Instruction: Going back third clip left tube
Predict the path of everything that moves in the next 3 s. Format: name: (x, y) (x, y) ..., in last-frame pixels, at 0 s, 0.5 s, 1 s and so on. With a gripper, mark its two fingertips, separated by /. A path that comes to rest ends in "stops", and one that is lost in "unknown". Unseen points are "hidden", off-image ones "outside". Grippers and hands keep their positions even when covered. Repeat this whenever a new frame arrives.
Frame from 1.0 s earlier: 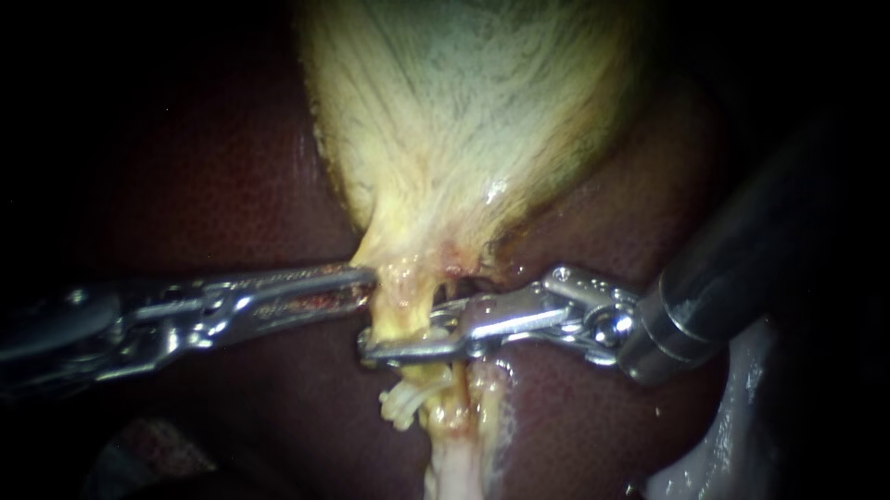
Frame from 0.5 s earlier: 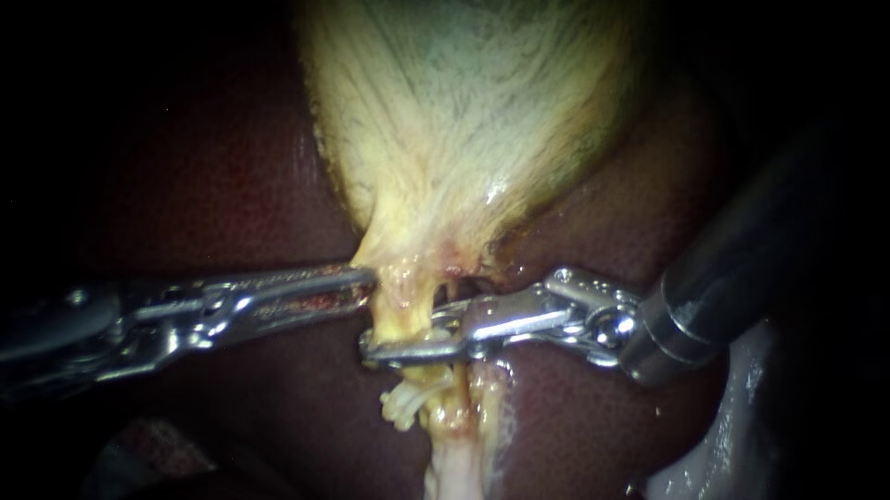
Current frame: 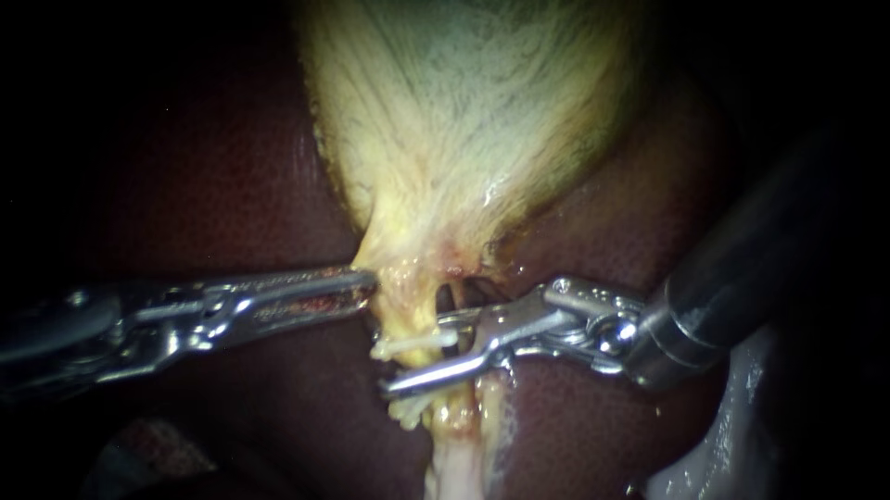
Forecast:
white surgical clip: (414, 343) (413, 340) (412, 338) (414, 339) (425, 338) (438, 336) (442, 336)
yellowish duct tube: (416, 340) (415, 340) (414, 339) (416, 339) (426, 339) (439, 339) (444, 339)
left gripper: (377, 279)/(373, 299) (377, 280)/(373, 299) (377, 281)/(372, 300) (377, 283)/(373, 303) (391, 286)/(386, 305) (416, 281)/(411, 299) (426, 281)/(420, 299)
right gripper: (391, 325)/(385, 390) (402, 313)/(401, 383) (431, 297)/(435, 372) (522, 272)/(534, 354) (567, 262)/(579, 349) (564, 266)/(577, 355) (563, 268)/(576, 357)

